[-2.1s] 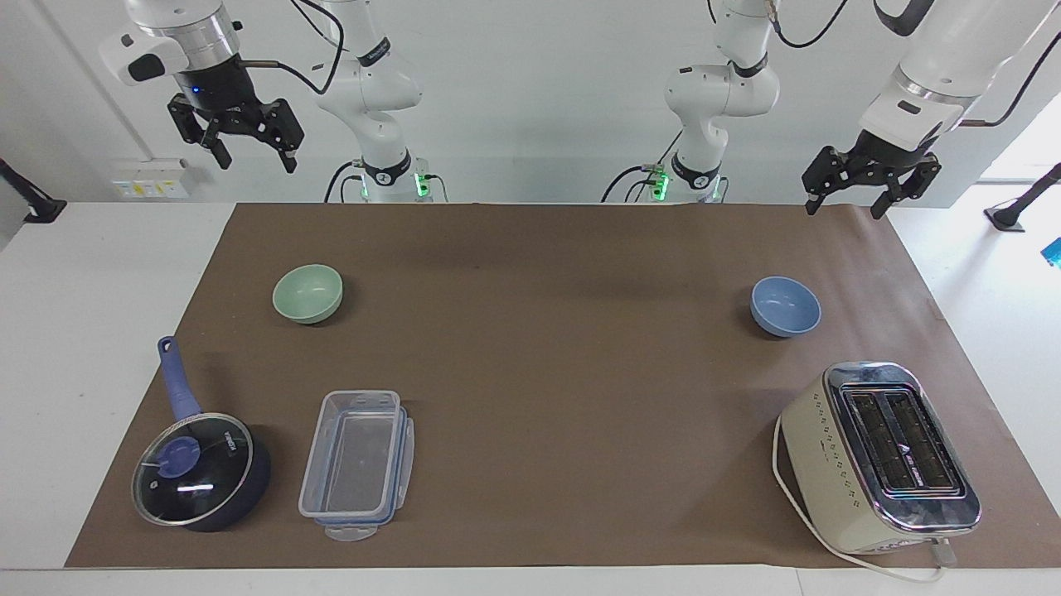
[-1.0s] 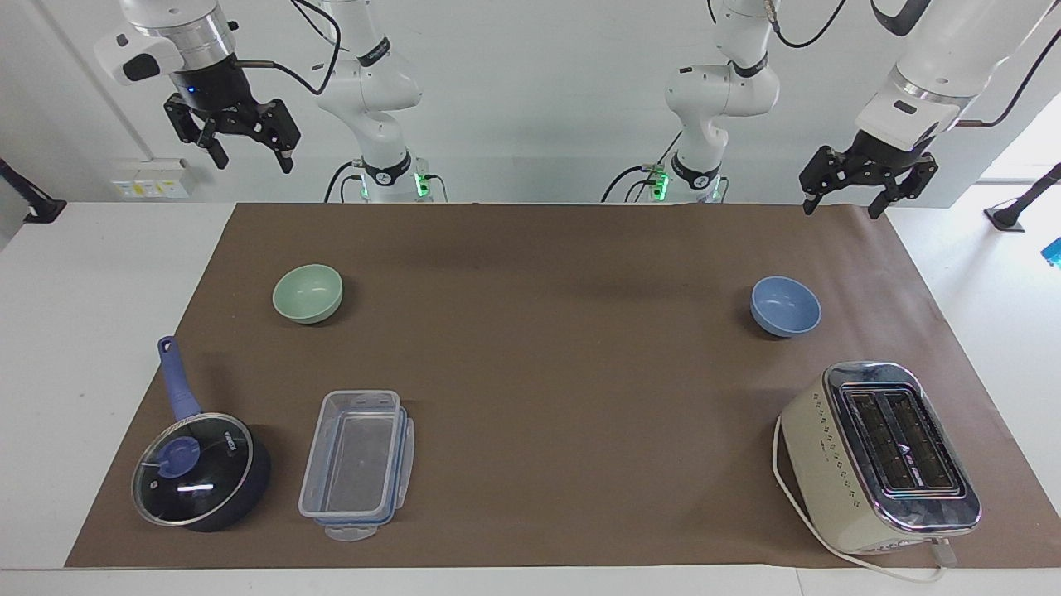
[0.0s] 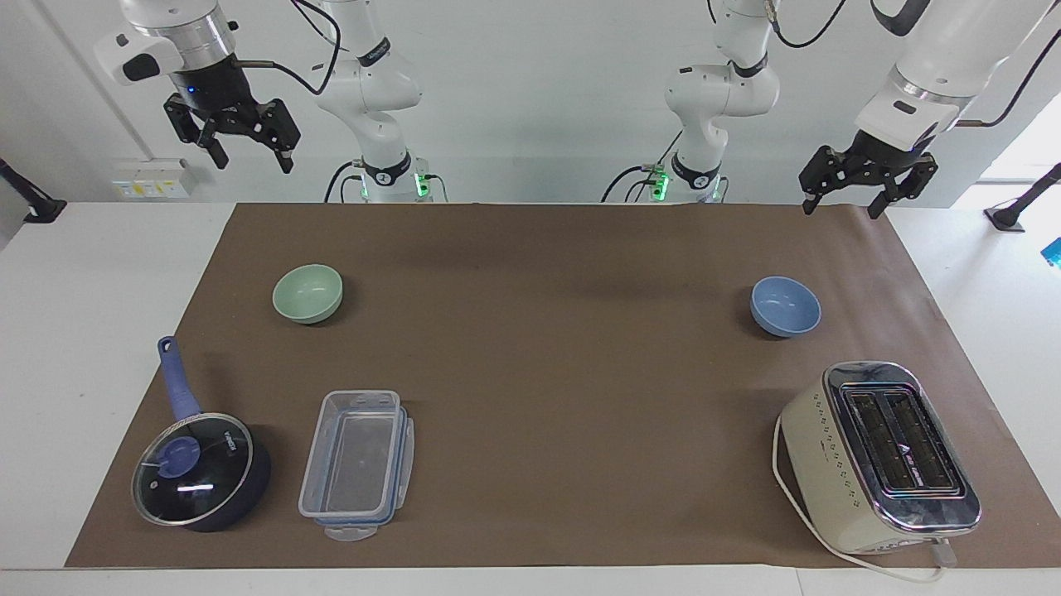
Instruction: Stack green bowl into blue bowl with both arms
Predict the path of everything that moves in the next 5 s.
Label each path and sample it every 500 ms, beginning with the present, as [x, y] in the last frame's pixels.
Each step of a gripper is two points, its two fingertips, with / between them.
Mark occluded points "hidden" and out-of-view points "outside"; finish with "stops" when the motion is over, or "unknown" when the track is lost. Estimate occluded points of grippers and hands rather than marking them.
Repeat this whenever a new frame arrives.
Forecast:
robot's left gripper: [812, 210]/[872, 213] [812, 210]/[872, 213] [810, 210]/[871, 214] [812, 215]/[871, 220] [837, 237]/[891, 242] [822, 265]/[871, 269] [801, 283]/[845, 286] [789, 291]/[830, 294] [796, 303]/[831, 304] [797, 304]/[830, 306] [796, 307]/[821, 309]

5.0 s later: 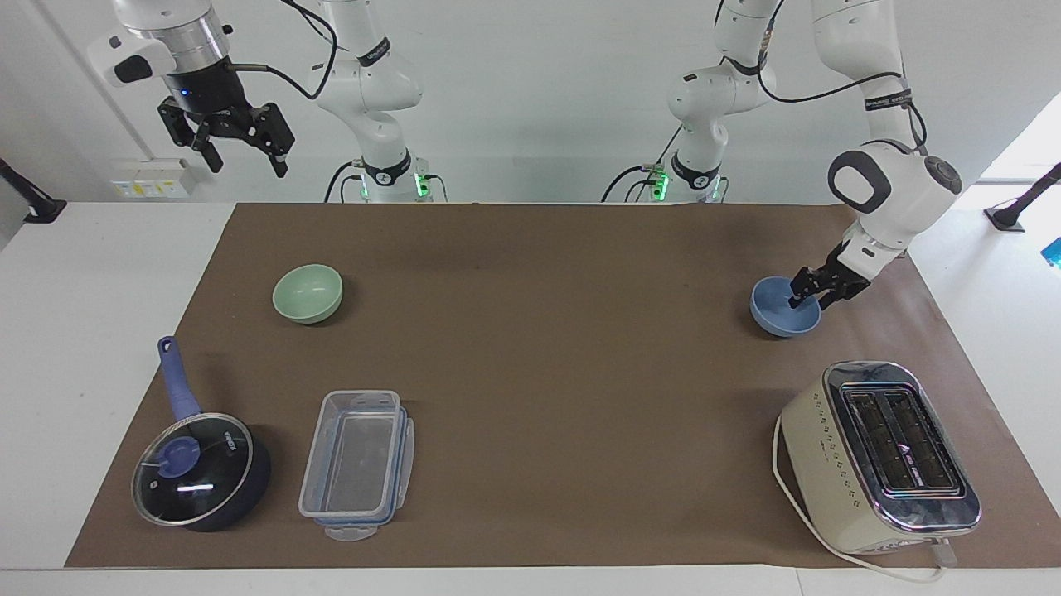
blue bowl: [786, 306] [785, 303] [783, 294] [708, 290] [604, 284] [559, 287] stops
robot's left gripper: [795, 306]/[823, 308] [805, 308]/[806, 308] [811, 301]/[813, 301] [737, 298]/[740, 298] [627, 292]/[629, 292] [581, 295]/[583, 295] [581, 298]/[584, 299] [570, 297]/[597, 299] [622, 283]/[667, 285] [719, 247]/[772, 252] [779, 223]/[837, 226]
robot's right gripper: [220, 168]/[280, 173] [220, 168]/[280, 173] [220, 168]/[280, 173] [221, 168]/[281, 173] [221, 168]/[281, 173] [220, 168]/[280, 173] [221, 180]/[278, 185] [245, 238]/[300, 239] [246, 292]/[296, 286] [255, 301]/[300, 292] [267, 302]/[293, 296]

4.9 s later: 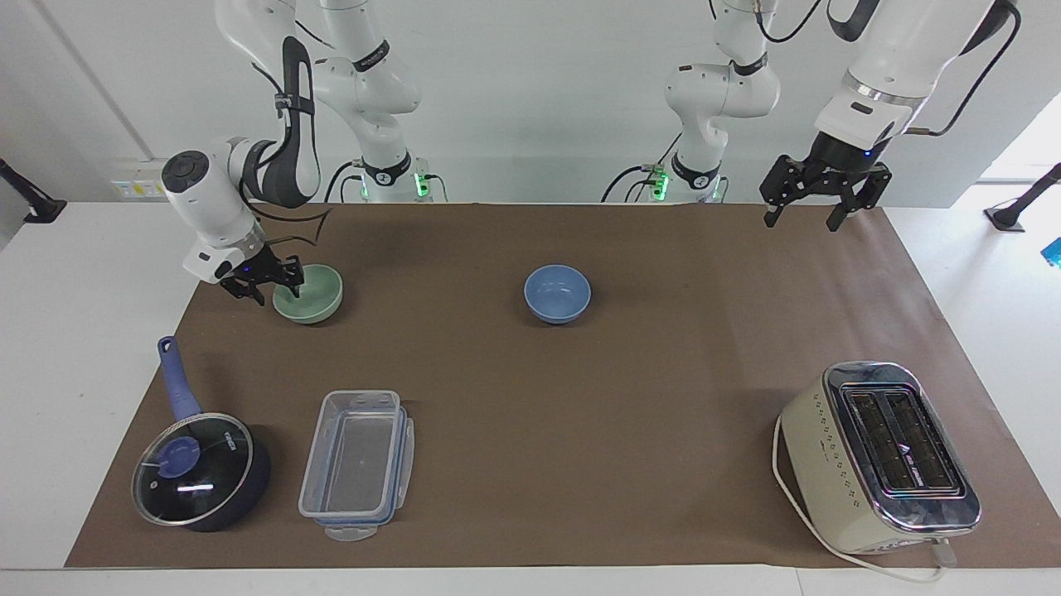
green bowl: [307, 293] [308, 293] [328, 269] [424, 260] [521, 262] [550, 271] [557, 276] [562, 282] stops
robot's left gripper: [772, 224]/[830, 227] [782, 228]/[840, 230] [786, 227]/[845, 232] [791, 223]/[848, 227] [788, 216]/[844, 220] stops
robot's right gripper: [262, 302]/[297, 294] [275, 301]/[277, 301] [291, 279]/[293, 279] [383, 266]/[385, 266] [486, 265]/[488, 265] [514, 276]/[516, 276] [524, 281]/[526, 281] [530, 285]/[532, 285] [527, 289]/[529, 288] [524, 290]/[529, 289] [488, 289]/[529, 285]

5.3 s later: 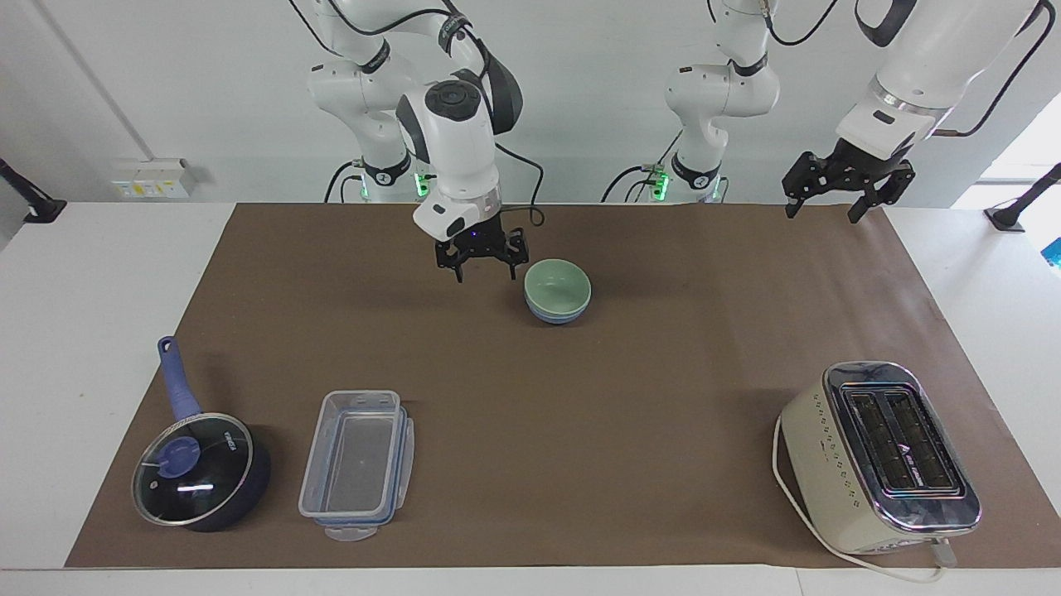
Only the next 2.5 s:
robot's right gripper: [461, 278]/[510, 276] [411, 242]/[466, 245] [401, 223]/[457, 227] [383, 218]/[439, 225] [297, 198]/[356, 205] [221, 181]/[282, 187]

